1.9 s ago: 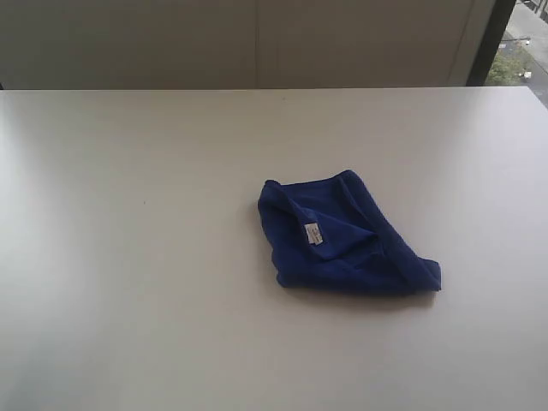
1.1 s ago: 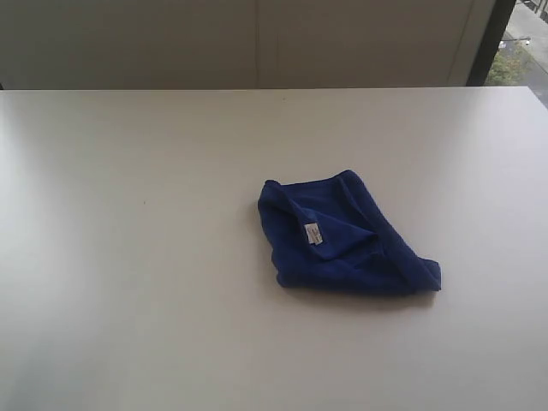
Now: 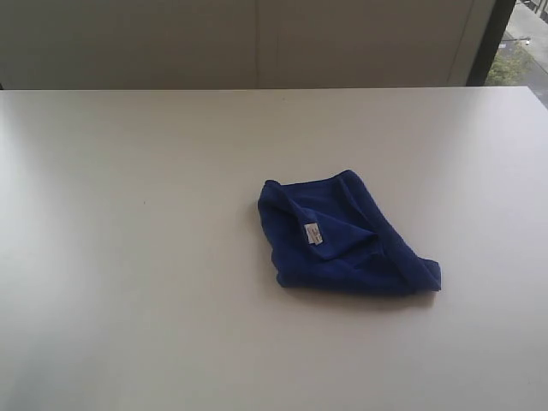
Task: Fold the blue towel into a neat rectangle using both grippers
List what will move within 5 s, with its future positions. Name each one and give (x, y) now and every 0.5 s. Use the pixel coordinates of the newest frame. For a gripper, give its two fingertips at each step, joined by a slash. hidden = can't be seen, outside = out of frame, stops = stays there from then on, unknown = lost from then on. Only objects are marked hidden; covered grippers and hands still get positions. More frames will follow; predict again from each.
robot's right gripper: outside outside outside outside outside (453, 156)/(453, 156) (352, 154)/(362, 153) (324, 176)/(348, 173) (335, 184)/(338, 184) (352, 170)/(352, 169) (379, 229)/(380, 229)

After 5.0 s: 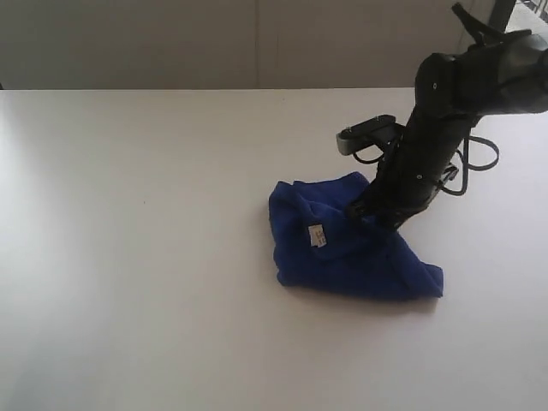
blue towel: (344, 243) (320, 250) (305, 254) stops
robot's left gripper: outside outside outside outside outside outside outside outside outside outside (36, 277)/(39, 276)
robot's right gripper: (379, 229)/(380, 229) (332, 257)/(333, 257) (347, 215)/(347, 215) stops

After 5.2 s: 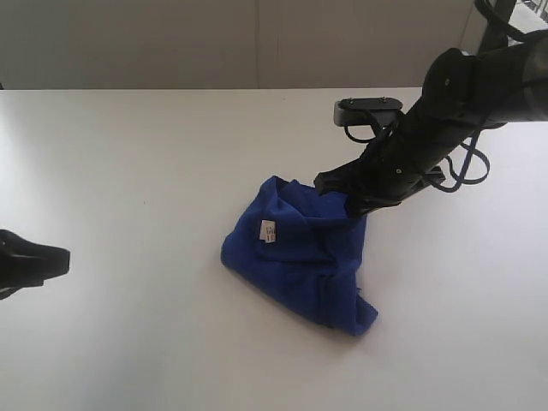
blue towel: (305, 254) (305, 254) (305, 254) (305, 254) (305, 254) (305, 254) (305, 254) (304, 252) (306, 241) (302, 214) (285, 230)
robot's left gripper: (55, 262)/(58, 261) (149, 211)/(152, 211) (252, 224)/(255, 224) (252, 241)/(276, 239) (246, 253)/(275, 250) (262, 241)/(291, 237) (262, 259)/(290, 254) (259, 244)/(270, 243) (251, 186)/(255, 187) (151, 154)/(154, 156) outside
robot's right gripper: (347, 213)/(348, 213) (347, 212)/(348, 212) (346, 205)/(347, 205) (346, 203)/(347, 203) (346, 203)/(347, 203) (346, 203)/(347, 203) (346, 202)/(347, 202) (346, 199)/(346, 199) (350, 177)/(351, 177) (422, 72)/(423, 71) outside

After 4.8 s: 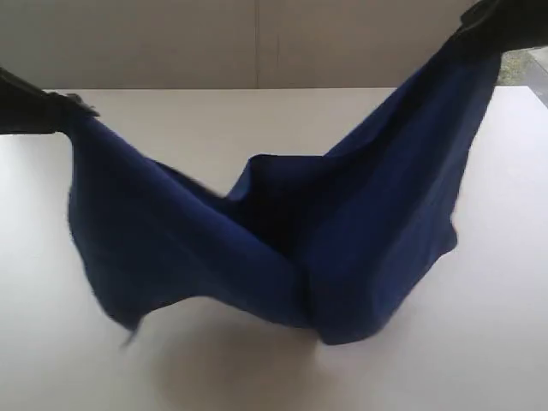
blue towel: (287, 215) (282, 252) (277, 290) (274, 308) (274, 295) (274, 283) (279, 291) (272, 266) (270, 227) (274, 222) (274, 374)
robot's left gripper: (44, 110)/(48, 113) outside outside outside outside outside outside (14, 130)/(19, 131) (25, 131)/(29, 132) outside outside
robot's right gripper: (475, 19)/(475, 19) outside outside outside outside outside outside (503, 99)/(504, 99) (472, 110)/(473, 110) outside outside

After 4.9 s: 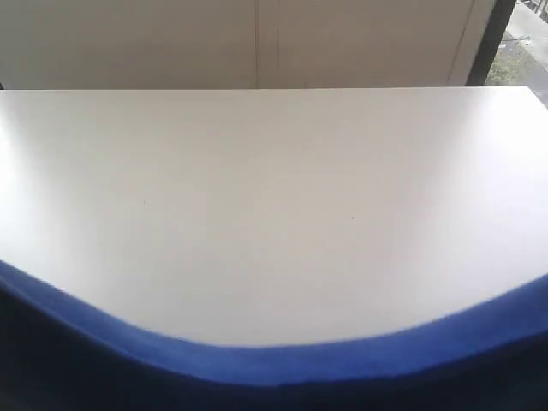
blue towel: (274, 390) (276, 313) (272, 298) (268, 283) (265, 271) stops
robot's left gripper: outside (34, 188)/(38, 188) (73, 179)/(77, 178) (90, 166)/(93, 165) (60, 179)/(64, 178) (48, 181)/(75, 175) (41, 168)/(79, 160) (59, 215)/(62, 214) (49, 273)/(52, 272) (41, 298)/(44, 297) (11, 325)/(14, 324)
robot's right gripper: outside (519, 121)/(520, 121) (454, 153)/(455, 153) (458, 163)/(459, 163) (457, 159)/(458, 159) (445, 162)/(458, 161) (462, 139)/(505, 137) (484, 183)/(484, 182) (496, 277)/(496, 277) (498, 313)/(498, 313) (522, 328)/(522, 328)

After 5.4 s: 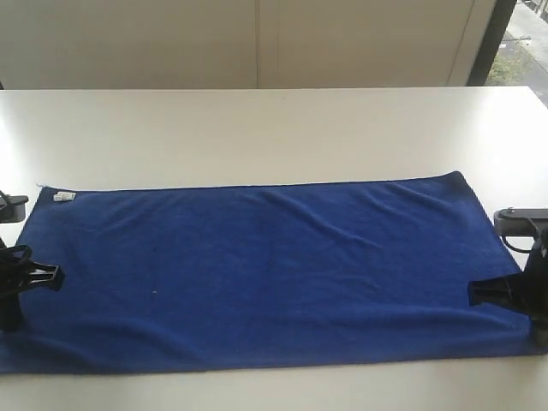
blue towel: (265, 276) (265, 276) (265, 276) (265, 269) (267, 259) (268, 253) stops
robot's left gripper: (7, 330)/(10, 330) outside/(1, 257) (44, 209)/(47, 209) (65, 216)/(68, 216) (72, 203)/(75, 202) (77, 191)/(80, 191) (77, 190)/(80, 189) (56, 174)/(60, 174) (4, 163)/(7, 163) outside outside
robot's right gripper: (542, 351)/(542, 351) (540, 269)/(540, 269) (480, 196)/(480, 196) (444, 197)/(445, 197) (448, 191)/(448, 191) (451, 191)/(451, 191) (451, 190)/(451, 190) (471, 176)/(471, 176) (519, 152)/(519, 152) outside outside

